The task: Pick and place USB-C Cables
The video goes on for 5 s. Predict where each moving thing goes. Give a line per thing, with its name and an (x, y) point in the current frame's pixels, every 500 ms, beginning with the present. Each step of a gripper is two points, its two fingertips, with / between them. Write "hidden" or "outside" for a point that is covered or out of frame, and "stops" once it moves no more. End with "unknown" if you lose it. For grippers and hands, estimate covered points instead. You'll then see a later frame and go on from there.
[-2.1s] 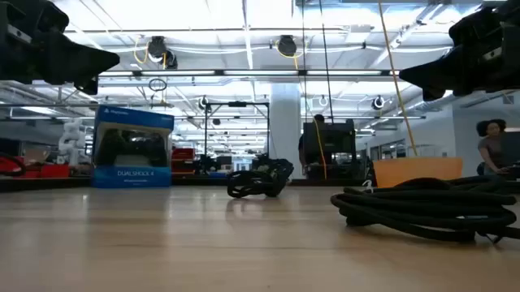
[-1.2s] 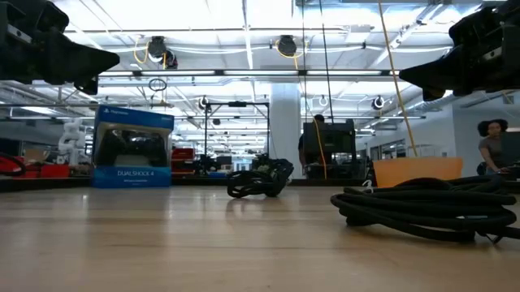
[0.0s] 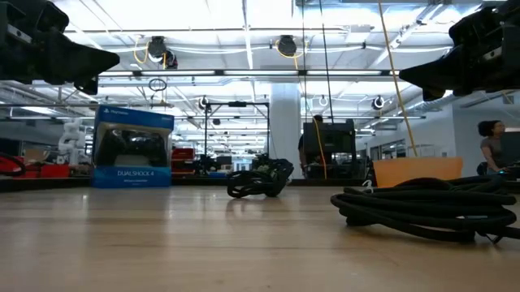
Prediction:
robot's left gripper: (120, 60)/(118, 59) (120, 60)/(118, 59) (120, 60)/(118, 59) (120, 60)/(118, 59) (120, 60)/(118, 59) (120, 60)/(118, 59) (120, 60)/(118, 59) (120, 60)/(118, 59) (120, 60)/(118, 59) (120, 60)/(118, 59) (120, 41)/(119, 39)
robot's right gripper: (401, 77)/(401, 77) (401, 77)/(401, 77) (401, 77)/(401, 77) (402, 42)/(402, 42) outside outside outside outside outside stops

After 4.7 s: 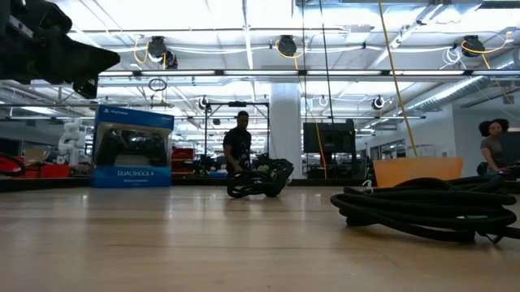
robot's left gripper: (121, 59)/(119, 58) (122, 8)/(121, 6) outside outside outside outside outside outside outside outside outside

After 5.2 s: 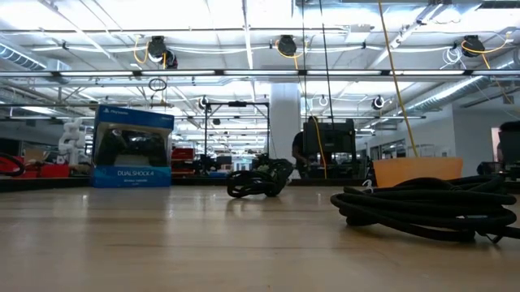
robot's right gripper: outside outside (489, 8)/(489, 8) (467, 31)/(467, 31) (383, 62)/(383, 62) (373, 82)/(382, 92) (376, 97)/(398, 120) (394, 157)/(410, 171) (392, 177)/(402, 188) (391, 196)/(400, 202) (395, 215)/(402, 218)

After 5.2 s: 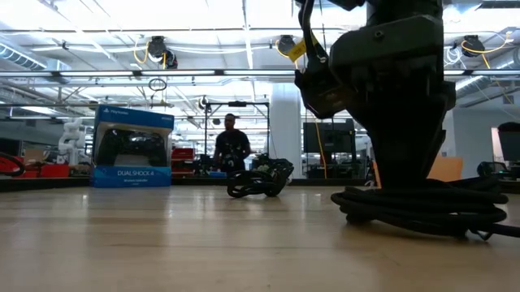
coiled black USB-C cable: (423, 208) (421, 206) (424, 198) (435, 181) (445, 165) (443, 100) (439, 32) (439, 4) hidden hidden hidden
robot's right gripper: (398, 217)/(404, 218) (405, 219)/(407, 219) (407, 219)/(408, 219) (403, 219)/(405, 219) (414, 187)/(415, 188) (440, 112)/(441, 115) (428, 47)/(430, 51) outside outside outside outside

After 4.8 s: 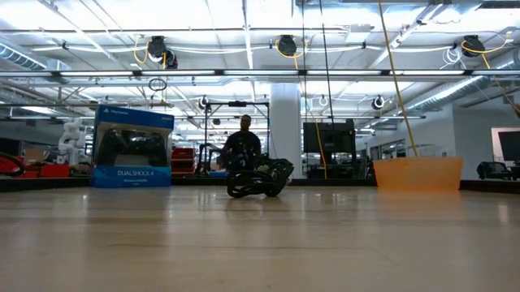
coiled black USB-C cable: hidden (370, 2) (371, 28) (380, 55) (388, 81) (401, 101) (400, 108) (400, 120) (400, 133) (401, 144) (405, 150)
robot's right gripper: outside outside/(379, 1) (370, 37)/(371, 38) (373, 69)/(374, 69) (391, 86)/(392, 86) (407, 100)/(408, 101) (406, 107)/(407, 107) (403, 107)/(404, 107) (404, 130)/(405, 130) (406, 141)/(407, 140) (406, 147)/(407, 146)

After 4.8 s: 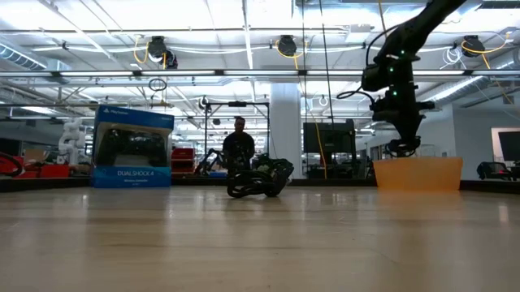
robot's right gripper: (406, 144)/(407, 143) (407, 154)/(408, 154) (408, 163)/(410, 161) (407, 169)/(410, 164) (402, 156)/(405, 151) (396, 124)/(399, 121) (392, 81)/(398, 81) (364, 44)/(375, 52) (364, 14)/(368, 20) (369, 13)/(370, 13) (369, 12)/(370, 13)

